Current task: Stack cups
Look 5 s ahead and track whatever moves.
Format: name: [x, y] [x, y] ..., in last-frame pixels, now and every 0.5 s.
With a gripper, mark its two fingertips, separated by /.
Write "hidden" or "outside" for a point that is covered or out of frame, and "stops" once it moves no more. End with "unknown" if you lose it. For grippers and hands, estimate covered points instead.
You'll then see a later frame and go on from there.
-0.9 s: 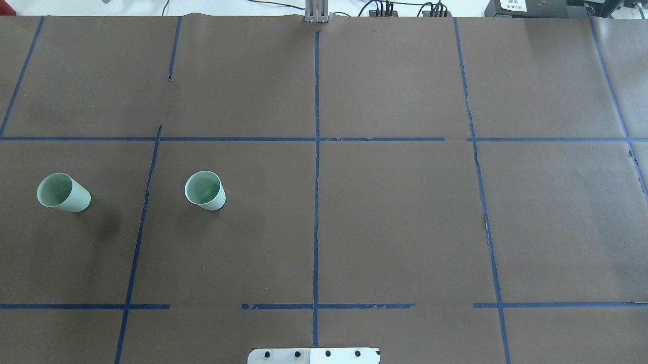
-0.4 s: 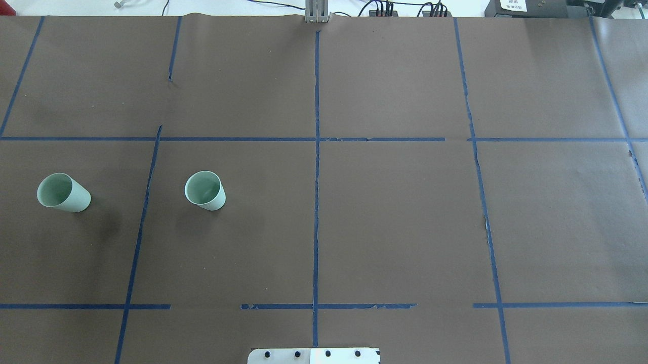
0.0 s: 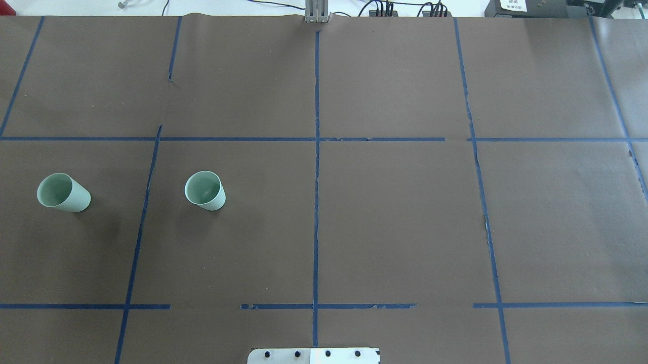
pale green cup: [64, 192] [64, 192] [64, 192] [64, 192] [64, 192] [62, 184] [66, 166] [120, 157] [174, 164] [186, 166] [193, 168]
black robot gripper: outside outside [45, 178]/[3, 186] [56, 189]/[16, 196] [57, 196]/[40, 202] [53, 190]/[45, 194] [54, 172]/[48, 176] [106, 165]/[101, 169] [161, 172]/[156, 176] [174, 173]/[168, 177] [181, 175]/[174, 179]

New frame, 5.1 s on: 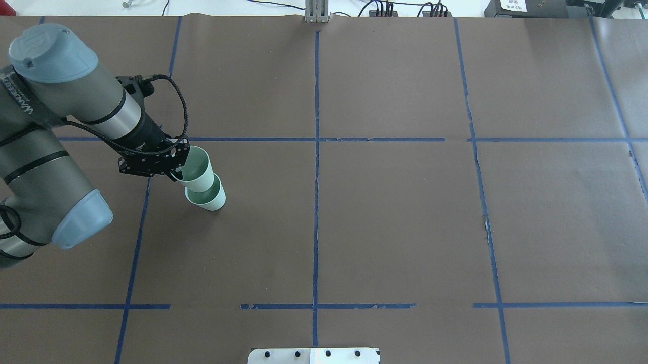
pale green cup: [193, 169] [205, 187] stops
black robot gripper: [181, 176]/[175, 180] [186, 164]/[151, 175] [144, 140]/[97, 147] [40, 109]/[0, 116] outside outside outside outside outside outside outside

